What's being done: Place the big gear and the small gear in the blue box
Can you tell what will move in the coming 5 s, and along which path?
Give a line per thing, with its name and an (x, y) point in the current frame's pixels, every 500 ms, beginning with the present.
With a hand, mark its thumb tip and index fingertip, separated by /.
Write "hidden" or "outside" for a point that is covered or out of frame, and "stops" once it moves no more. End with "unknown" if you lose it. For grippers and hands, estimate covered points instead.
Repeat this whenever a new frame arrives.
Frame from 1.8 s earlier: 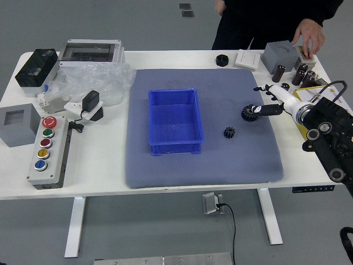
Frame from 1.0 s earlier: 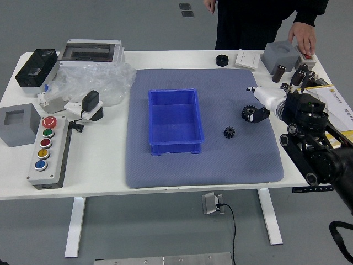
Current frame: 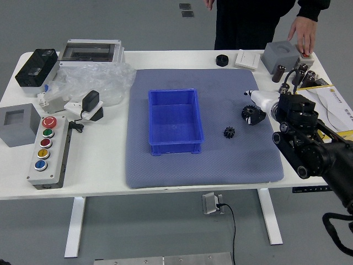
white robot hand: (247, 119)/(244, 93) (247, 121)/(245, 96) (247, 123)/(245, 99) (245, 123)/(244, 103) (243, 120)/(246, 107) (242, 117)/(246, 109) (243, 115)/(247, 108) (245, 112)/(248, 107) (243, 112)/(250, 97) (240, 123)/(249, 104) (239, 128)/(249, 109)

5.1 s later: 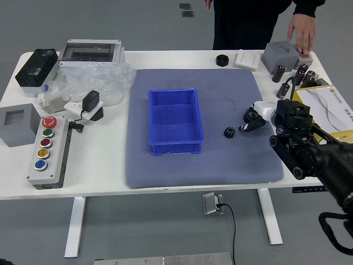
big black gear: (251, 117) (251, 118) (251, 114) (251, 106) (235, 96) (206, 93) (179, 106) (167, 119) stops
white robot hand: (239, 129)/(249, 110) (244, 125)/(251, 110) (246, 118)/(251, 106) (246, 110)/(251, 98) (230, 102)/(234, 87) (202, 100)/(203, 84) (179, 112)/(178, 92) (184, 116)/(184, 82) (210, 116)/(213, 91) (220, 128)/(222, 111) (225, 136)/(226, 122)
human hand on the left: (208, 9)/(206, 7) (208, 9)/(206, 7) (210, 9)/(207, 7) (210, 10)/(207, 8) (210, 9)/(208, 7) (211, 8)/(208, 6) (212, 9)/(209, 7) (210, 7)/(207, 5) (212, 9)/(210, 7) (214, 13)/(211, 11) (218, 20)/(214, 17)
human hand on the right: (288, 40)/(300, 52) (286, 39)/(299, 53) (286, 39)/(299, 53) (286, 38)/(298, 52) (286, 37)/(299, 52) (289, 39)/(299, 53) (302, 43)/(304, 52) (311, 52)/(305, 53) (310, 55)/(304, 54) (309, 55)/(303, 53) (304, 52)/(310, 57)

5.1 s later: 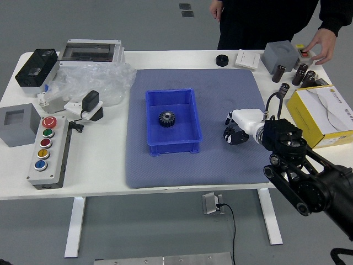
small black gear: (229, 132) (229, 133) (229, 134) (229, 134) (229, 134) (229, 130) (231, 119) (217, 106) (192, 101) (181, 114) (181, 122)
white robot hand: (226, 137)/(226, 123) (227, 139)/(224, 125) (227, 140)/(224, 128) (228, 141)/(224, 129) (229, 141)/(224, 129) (229, 136)/(225, 124) (230, 126)/(226, 114) (216, 114)/(212, 101) (192, 110)/(186, 96) (181, 120)/(174, 101) (187, 115)/(183, 78)
human hand on the left: (219, 21)/(215, 19) (222, 28)/(218, 25) (220, 30)/(216, 27) (215, 34)/(211, 30) (218, 33)/(214, 30) stops

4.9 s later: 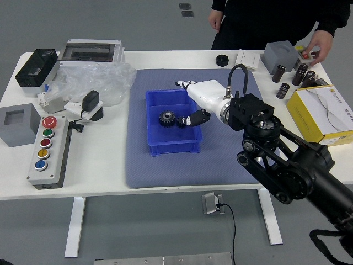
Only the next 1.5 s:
white robot hand: (181, 120)/(176, 83) (211, 98)/(213, 59) (248, 77)/(259, 41) (272, 54)/(290, 26)

